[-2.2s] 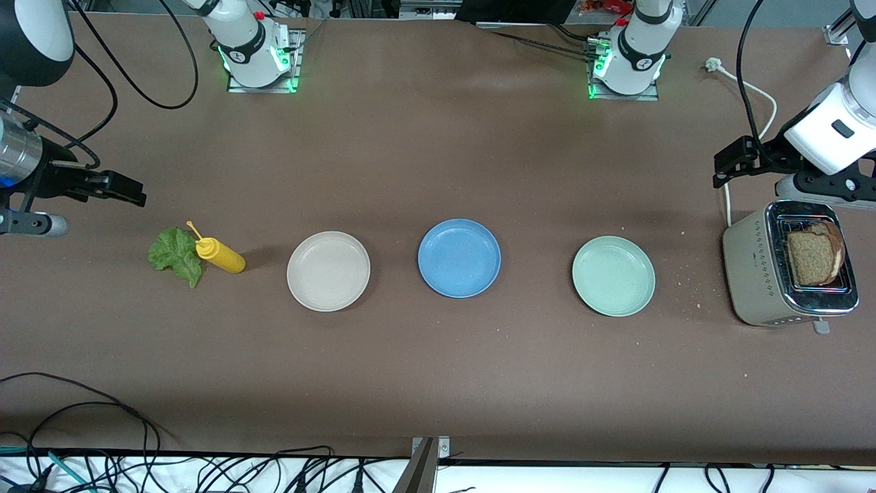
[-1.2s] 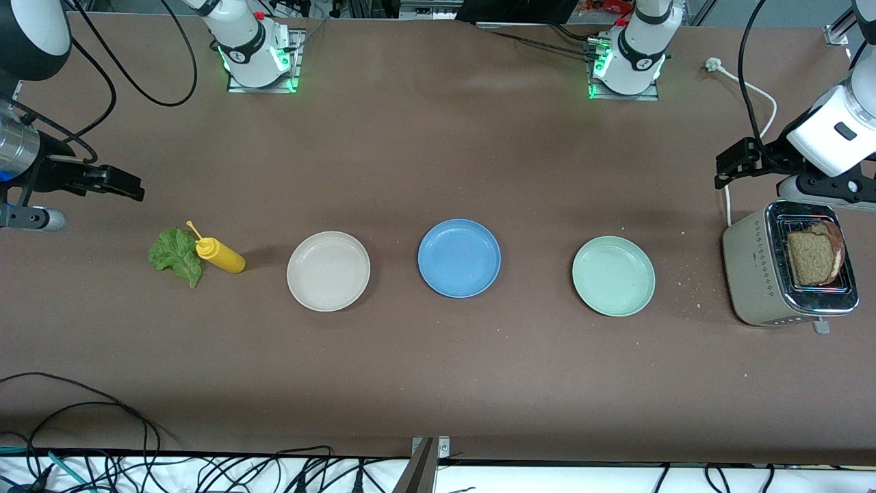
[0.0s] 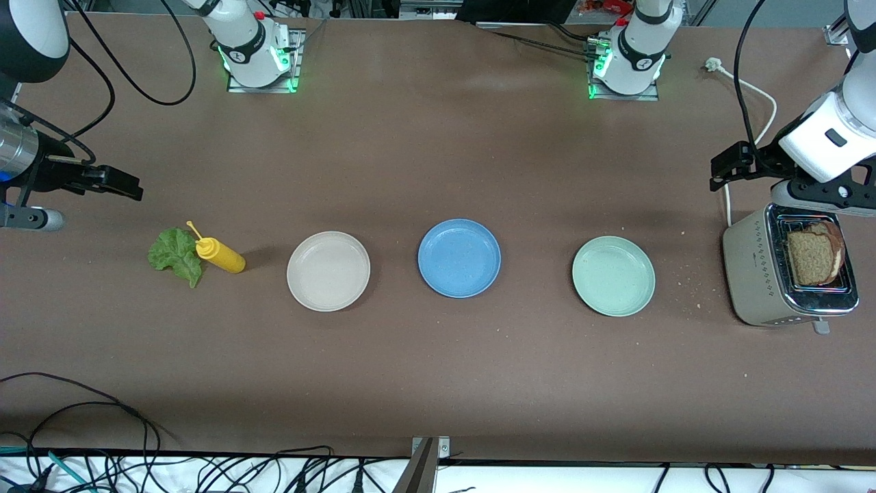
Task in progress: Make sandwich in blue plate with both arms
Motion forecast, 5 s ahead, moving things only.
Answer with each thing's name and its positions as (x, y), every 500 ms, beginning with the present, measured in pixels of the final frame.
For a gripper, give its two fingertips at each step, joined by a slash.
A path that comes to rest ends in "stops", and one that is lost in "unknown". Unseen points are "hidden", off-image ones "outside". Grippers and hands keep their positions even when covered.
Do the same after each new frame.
brown bread slice: (812, 256) (812, 256) (812, 256) (812, 256) (812, 256) (812, 256) (811, 256) (810, 256) (816, 255) (806, 252) (703, 243)
robot's left gripper: (714, 185)/(770, 193) (715, 185)/(771, 193) (717, 186)/(773, 193) (734, 189)/(790, 194) (813, 226)/(868, 233) (820, 248)/(870, 254) (808, 252)/(854, 258) (811, 251)/(831, 253) (818, 252)/(825, 252) (835, 240)/(840, 241) (725, 232)/(729, 234)

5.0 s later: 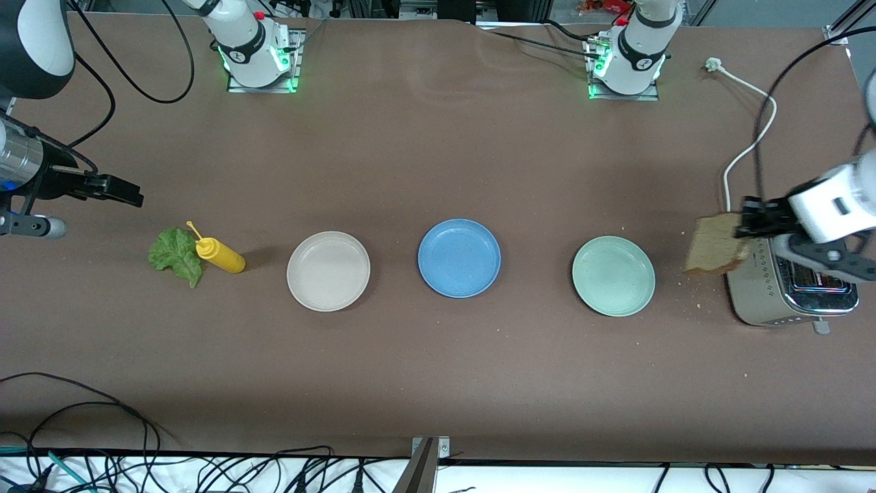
brown bread slice: (717, 244) (562, 239) (519, 246) (486, 254) (469, 257) (475, 253) (478, 250) (476, 253) stops
green lettuce leaf: (177, 255) (177, 255) (177, 255) (177, 255) (177, 255) (177, 255) (174, 255) (164, 256) (154, 257) (143, 256) (138, 253)
robot's left gripper: (740, 233)/(744, 235) (578, 229)/(581, 231) (488, 245)/(491, 247) (472, 260)/(475, 261) (498, 256)/(501, 257) (504, 250)/(506, 250) (498, 250)/(500, 251) (487, 253)/(489, 254) (482, 252)/(497, 256) (491, 255)/(514, 265) (558, 276)/(583, 289)
robot's right gripper: (86, 195)/(137, 202) (76, 195)/(126, 203) (81, 212)/(127, 222) (100, 234)/(143, 242) (128, 246)/(167, 252) (140, 251)/(177, 255) (155, 251)/(183, 255) (173, 254)/(177, 254) (162, 254)/(164, 255) (128, 247)/(130, 247) (127, 243)/(129, 243)

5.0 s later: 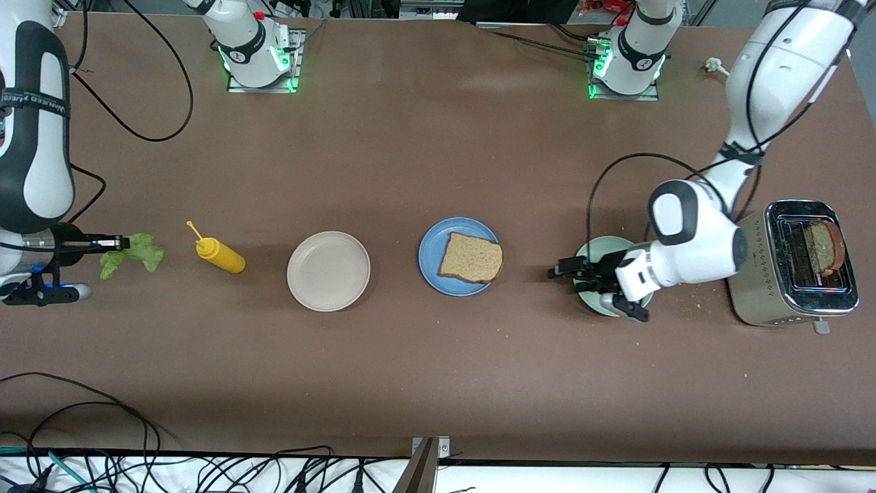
green lettuce leaf: (131, 253) (201, 253) (293, 255) (366, 255) (436, 256) (469, 254) (465, 250) (466, 247) (470, 248) (474, 256) (475, 259)
robot's left gripper: (551, 275)/(576, 288) (658, 270)/(690, 289) (716, 234)/(766, 251) (748, 204)/(810, 215) (732, 183)/(790, 193) (730, 174)/(789, 185) stops
robot's right gripper: (124, 243)/(126, 243) (196, 243)/(198, 243) (289, 244)/(291, 244) (365, 243)/(368, 244) (441, 249)/(443, 249) (472, 245)/(474, 245) (464, 236)/(466, 236) (464, 224)/(466, 224) (470, 233)/(472, 234) (466, 234)/(479, 237) (458, 235)/(482, 241)

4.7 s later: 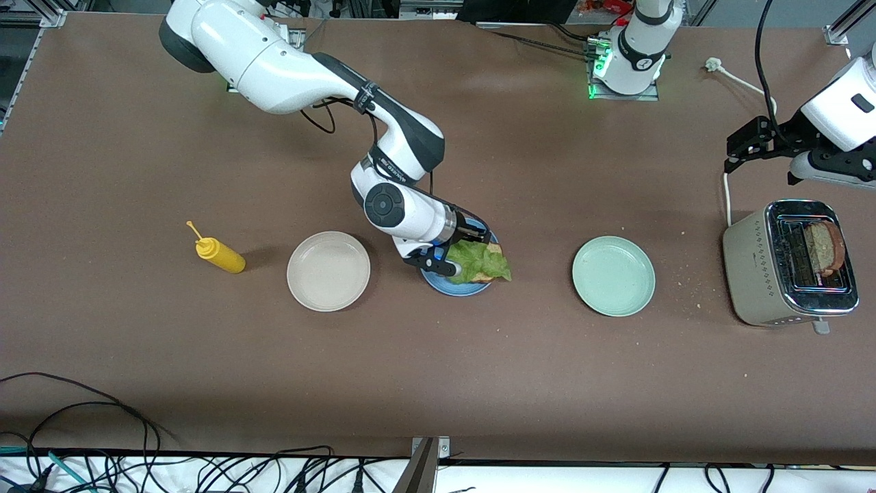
robot's right gripper: (461, 233)/(483, 239) (449, 237)/(475, 245) (358, 228)/(391, 234) (229, 235)/(263, 226) (161, 247)/(181, 221) (154, 261)/(161, 223) (172, 271)/(173, 230) (183, 268)/(184, 230) (193, 269)/(195, 232) (212, 272)/(213, 235) (227, 273)/(228, 238)

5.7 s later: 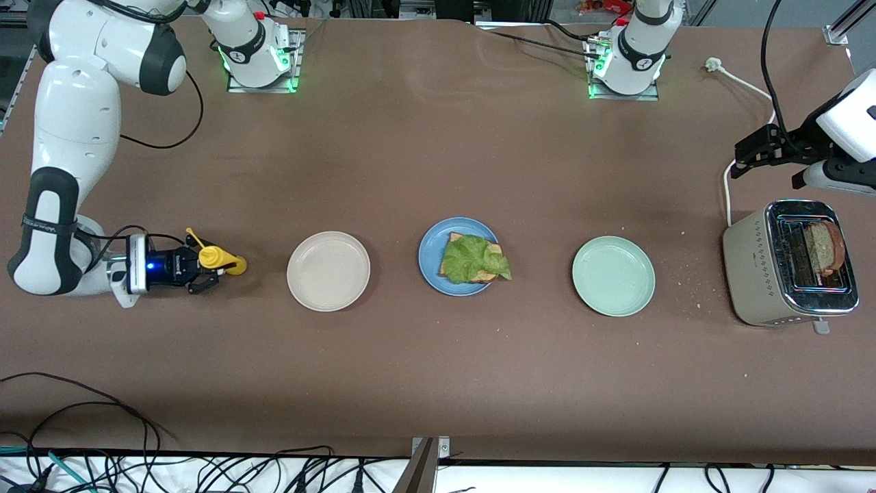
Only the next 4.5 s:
yellow mustard bottle: (222, 260) (223, 291) (260, 324) (357, 314) (424, 281) (436, 257) (435, 247) (422, 238) (418, 233) (415, 228)
robot's left gripper: (735, 173)/(791, 182) (737, 173)/(793, 182) (735, 172)/(791, 182) (736, 172)/(792, 182) (736, 172)/(792, 182) (739, 172)/(795, 182) (764, 172)/(820, 183) (813, 181)/(867, 189) (840, 228)/outside (830, 244)/outside
robot's right gripper: (235, 264)/(235, 256) (241, 296)/(240, 292) (278, 328)/(279, 323) (356, 319)/(358, 314) (415, 284)/(417, 280) (431, 266)/(433, 263) (429, 257)/(430, 256) (416, 248)/(416, 247) (415, 243)/(415, 243) (414, 241)/(415, 240)

